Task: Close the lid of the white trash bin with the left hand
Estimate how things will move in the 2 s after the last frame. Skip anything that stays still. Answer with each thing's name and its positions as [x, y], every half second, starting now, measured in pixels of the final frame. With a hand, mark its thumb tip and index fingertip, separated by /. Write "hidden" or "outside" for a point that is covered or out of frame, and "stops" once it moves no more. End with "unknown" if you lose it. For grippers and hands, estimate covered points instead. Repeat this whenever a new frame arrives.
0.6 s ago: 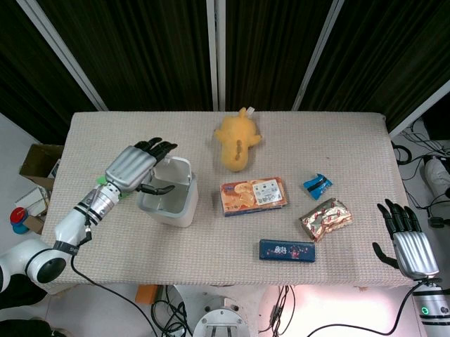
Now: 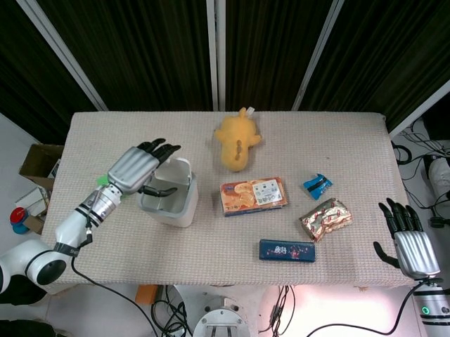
white trash bin lid: [172, 169] [168, 172] [169, 187] [169, 191] [169, 191]
left robot hand: [177, 189]/[181, 147] [174, 206]/[181, 161] [165, 227]/[174, 182] [165, 234]/[175, 191] [164, 234]/[174, 192]

